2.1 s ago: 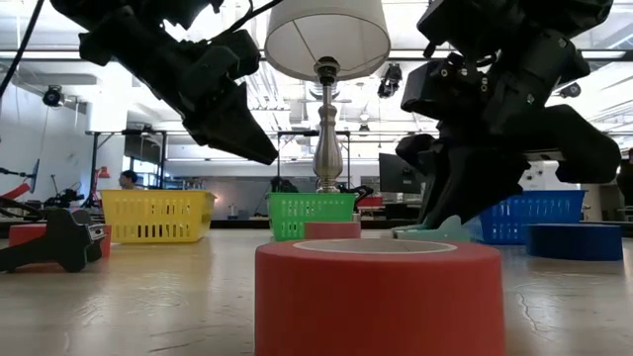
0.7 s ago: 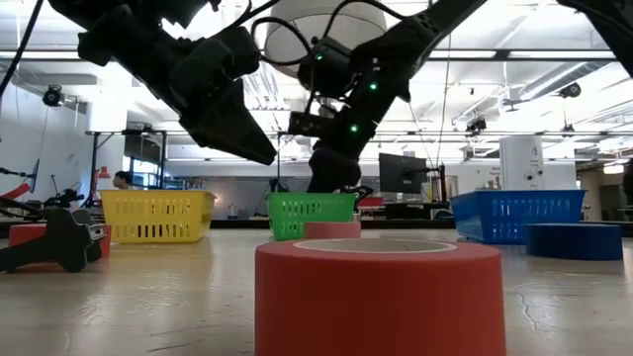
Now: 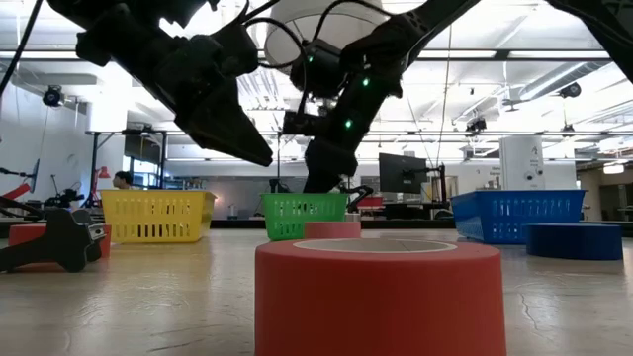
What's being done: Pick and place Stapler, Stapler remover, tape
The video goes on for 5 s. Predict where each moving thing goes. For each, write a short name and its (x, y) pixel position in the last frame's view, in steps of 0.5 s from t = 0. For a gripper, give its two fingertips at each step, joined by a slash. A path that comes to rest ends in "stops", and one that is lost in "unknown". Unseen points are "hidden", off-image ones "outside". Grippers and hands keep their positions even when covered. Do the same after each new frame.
robot's left gripper: (270, 164)/(271, 158) (251, 154)/(250, 140) (128, 193)/(121, 179) (103, 225)/(89, 218) (99, 252)/(80, 252) (189, 208)/(187, 208) (315, 132)/(317, 132) (317, 206)/(320, 208) (320, 194)/(323, 195) (306, 196)/(310, 199) (306, 195)/(314, 201)
robot's right gripper: (301, 206)/(302, 203) (333, 133)/(332, 135) (399, 163)/(394, 164) (420, 186)/(413, 186) (438, 188)/(428, 189) (521, 210)/(513, 211) (540, 211)/(530, 212) (528, 196)/(519, 197) (523, 194)/(514, 194) stops

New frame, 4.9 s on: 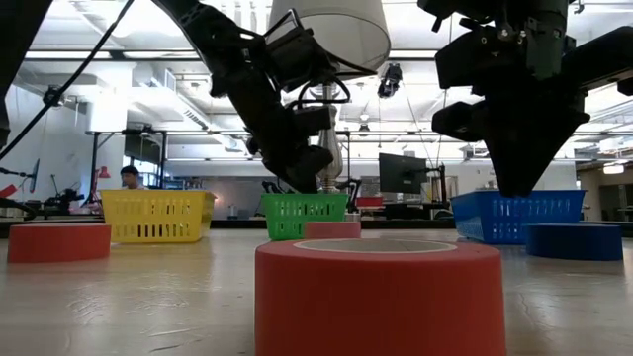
robot's left gripper: (305, 195)/(312, 201) (309, 160)/(317, 164) (317, 127)/(323, 126) (314, 127)/(318, 126) (305, 140)/(310, 140) stops
robot's right gripper: (520, 193)/(511, 194) (518, 192)/(509, 193) (517, 195)/(510, 196) outside outside outside outside outside outside outside outside

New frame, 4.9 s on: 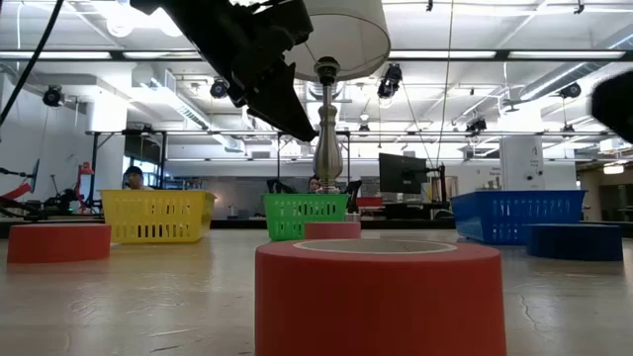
teal staple remover: hidden hidden hidden hidden hidden hidden hidden hidden (480, 138) (318, 173) hidden
robot's left gripper: (306, 139)/(311, 139) (306, 139)/(311, 139) (306, 139)/(311, 139) (305, 140)/(310, 140) (304, 140)/(309, 140) (304, 141)/(309, 140) (304, 141)/(309, 140) (304, 141)/(309, 141) (292, 147)/(296, 148) (243, 173)/(242, 176) (232, 178)/(232, 181)
robot's right gripper: outside outside outside outside outside outside outside outside (477, 154)/(467, 152) (324, 176)/(324, 173) (312, 178)/(312, 173)

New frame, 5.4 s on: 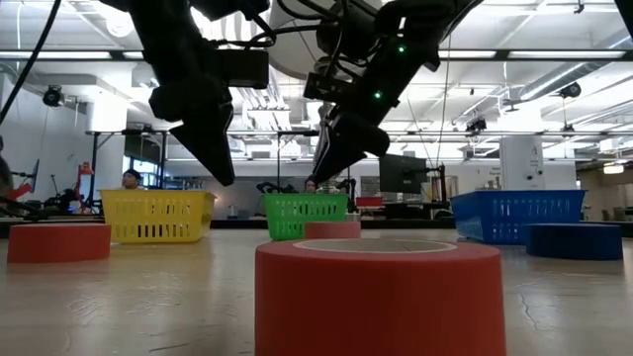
red tape roll: (332, 233) (332, 233) (332, 233) (336, 232) (340, 230) (351, 229) (454, 157) (507, 191) hidden hidden hidden
robot's left gripper: (230, 180)/(229, 183) (233, 180)/(232, 183) (235, 179)/(235, 182) (236, 178)/(236, 181) (237, 178)/(237, 181) (237, 178)/(238, 181) (239, 177)/(240, 180) (241, 177)/(242, 179) (244, 176)/(245, 178) stops
robot's right gripper: (315, 180)/(315, 175) (333, 187)/(332, 185) (328, 210)/(329, 209) (331, 223)/(330, 220) (343, 234)/(341, 231) (350, 229)/(349, 229) (454, 149)/(453, 150) (500, 189)/(501, 188) (507, 206)/(507, 201) (473, 144)/(473, 149) (594, 179)/(590, 190)

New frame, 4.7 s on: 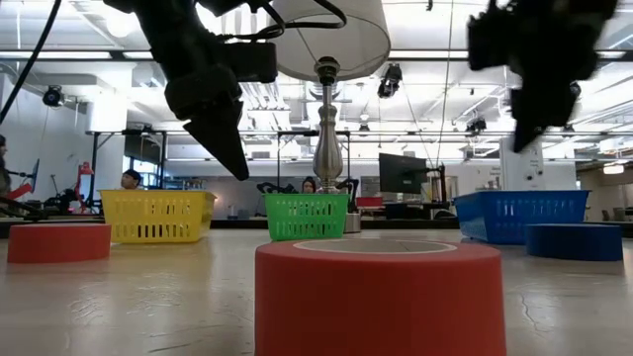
blue tape roll: (574, 241) (574, 241) (576, 242) (577, 232) (555, 189) (523, 147) (531, 185) hidden hidden hidden hidden
robot's left gripper: (245, 176)/(245, 178) (253, 172)/(255, 174) (256, 171)/(258, 172) (256, 171)/(258, 172) (255, 171)/(257, 173) stops
robot's right gripper: (516, 135)/(515, 148) (610, 192)/(610, 196) (578, 230)/(594, 229) (606, 261)/(614, 257) (551, 196)/(550, 198) (524, 150)/(525, 149) (534, 192)/(534, 190) (531, 193)/(532, 190) (526, 203)/(528, 200) (513, 185)/(514, 185) (502, 168)/(503, 170)

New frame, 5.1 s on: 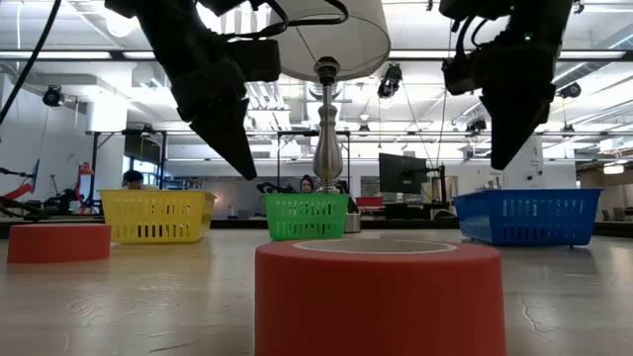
red tape roll: (59, 242) (59, 242) (59, 242) (165, 177) (270, 111) (290, 107) (301, 113) (307, 110) (313, 100) (320, 92) (330, 84)
robot's left gripper: (252, 176)/(253, 177) (116, 198)/(109, 200) (47, 221)/(34, 220) (98, 241)/(88, 239) (273, 107)/(272, 107) (301, 108)/(302, 110) (314, 112)/(317, 115) (316, 110)/(319, 113) (318, 102)/(321, 105) (329, 92)/(332, 95) (346, 79)/(350, 81)
robot's right gripper: (498, 167)/(499, 168) (419, 138)/(419, 144) (406, 172)/(406, 176) (402, 180)/(402, 183) (377, 153)/(377, 160) (318, 84)/(321, 96) (320, 92)/(325, 105) (324, 97)/(331, 112) (351, 95)/(356, 110) (341, 80)/(347, 99) (338, 69)/(343, 89)

